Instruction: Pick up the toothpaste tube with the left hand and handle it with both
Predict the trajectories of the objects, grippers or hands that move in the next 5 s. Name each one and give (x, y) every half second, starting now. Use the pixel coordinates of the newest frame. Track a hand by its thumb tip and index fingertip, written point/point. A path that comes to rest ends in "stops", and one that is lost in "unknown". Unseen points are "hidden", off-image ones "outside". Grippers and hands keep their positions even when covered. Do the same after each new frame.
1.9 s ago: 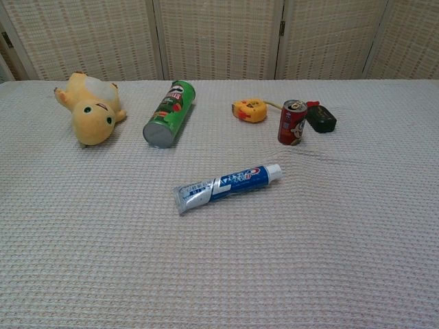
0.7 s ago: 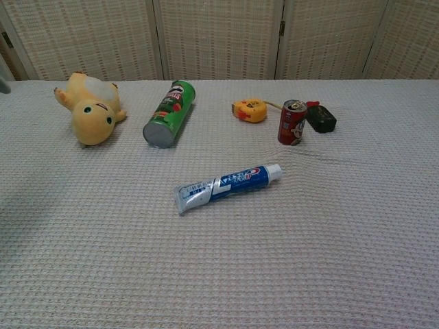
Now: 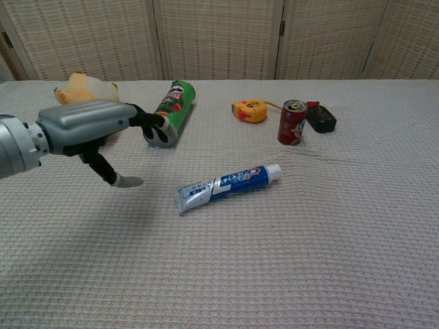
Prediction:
blue and white toothpaste tube: (227, 186) (227, 186) (228, 186) (227, 181) (196, 175) (146, 181) (144, 183) (142, 185) (140, 183) (144, 166) (173, 132)
left robot hand: (143, 182)/(174, 139) (185, 202)/(216, 158) (205, 199)/(226, 164) (198, 187)/(209, 172) (168, 178)/(180, 164) (119, 178)/(139, 161) (127, 191)/(147, 169) (132, 197)/(149, 174) (131, 191)/(141, 173) (137, 174)/(143, 156) (162, 144)/(169, 120)

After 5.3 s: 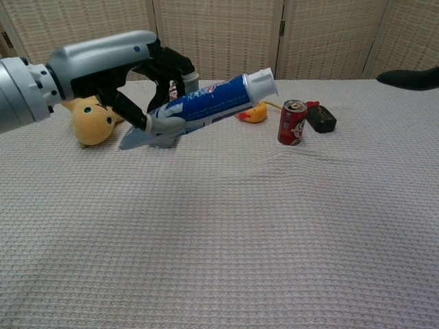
blue and white toothpaste tube: (201, 108) (209, 101) (210, 96) (207, 96) (205, 101) (204, 111) (202, 119) (176, 134) (155, 158) (145, 184) (143, 184)
left robot hand: (185, 123)/(193, 95) (193, 115)/(200, 87) (194, 111)/(199, 82) (192, 112)/(198, 82) (191, 119)/(196, 87) (189, 129)/(196, 96) (186, 136)/(195, 102) (163, 147)/(172, 119) (137, 154)/(152, 130) (117, 153)/(141, 132) (0, 106)/(12, 71)
right robot hand: (378, 78)/(425, 0) (311, 88)/(346, 0) (284, 83)/(312, 0) (276, 75)/(300, 0) (277, 65)/(301, 0) (278, 51)/(304, 0) (266, 54)/(292, 0) (334, 36)/(367, 0) outside outside outside

